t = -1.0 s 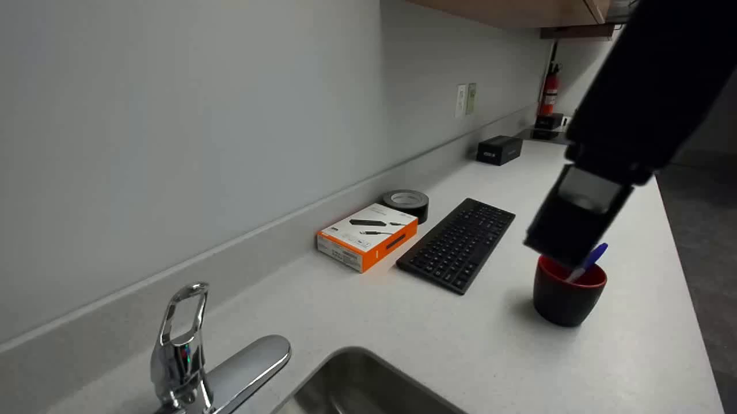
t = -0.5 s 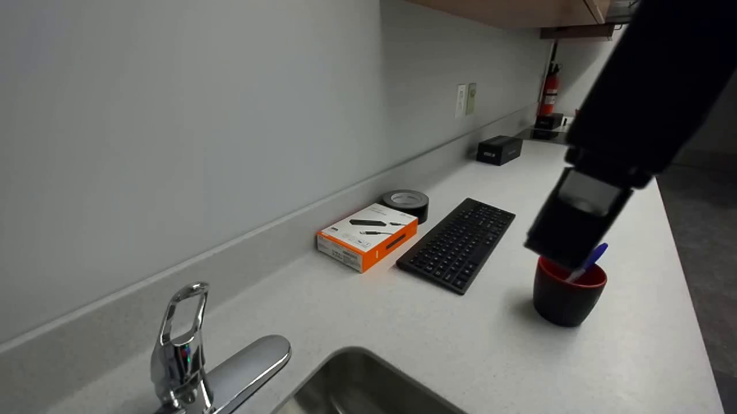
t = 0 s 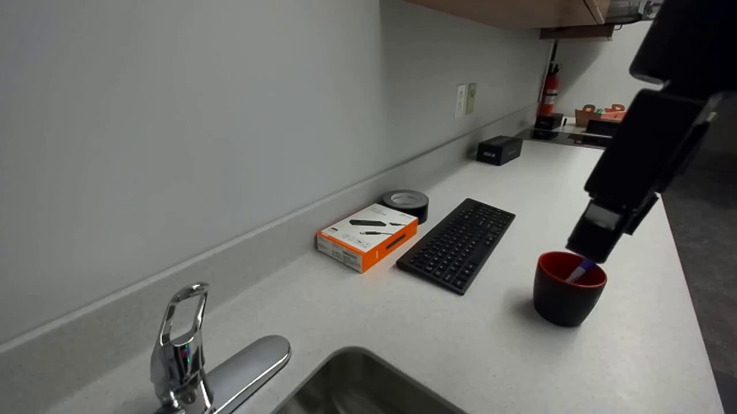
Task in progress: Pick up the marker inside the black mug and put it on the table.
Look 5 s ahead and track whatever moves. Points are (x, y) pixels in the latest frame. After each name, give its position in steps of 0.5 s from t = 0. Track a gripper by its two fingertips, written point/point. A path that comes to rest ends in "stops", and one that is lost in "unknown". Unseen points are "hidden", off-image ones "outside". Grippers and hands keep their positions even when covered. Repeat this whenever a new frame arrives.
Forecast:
gripper: (615, 225)/(584, 250) (685, 233)/(650, 253) (684, 236)/(649, 257) (675, 230)/(638, 245) (665, 221)/(626, 227) (663, 221)/(624, 226) (662, 227)/(621, 231) (655, 240)/(611, 239) (640, 247)/(596, 242) (626, 252)/(583, 248) (606, 253)/(576, 248)

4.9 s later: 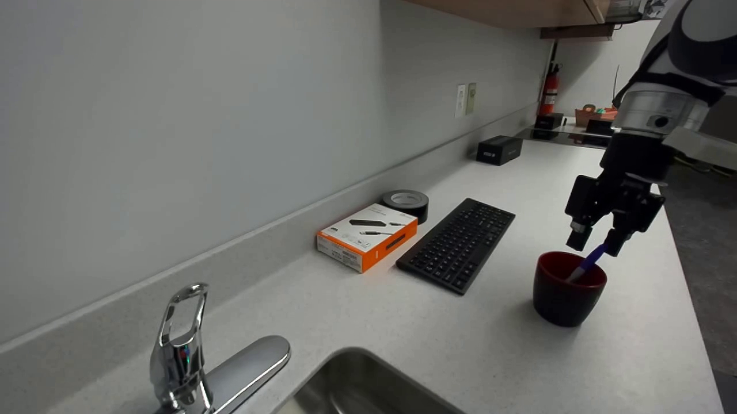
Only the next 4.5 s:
gray marker with blue cap: (577, 273) (577, 264) (578, 256) (579, 246) (602, 225) (621, 309) (615, 357) (572, 359) (545, 357) (542, 360)
gripper: (610, 253)/(576, 248) (591, 251)/(581, 249) (586, 243)/(579, 242) (591, 215)/(585, 214) (618, 188)/(614, 187) (630, 256)/(626, 259) (594, 326)/(590, 332) (527, 313)/(522, 318) (516, 289)/(491, 309) (517, 274)/(480, 301)

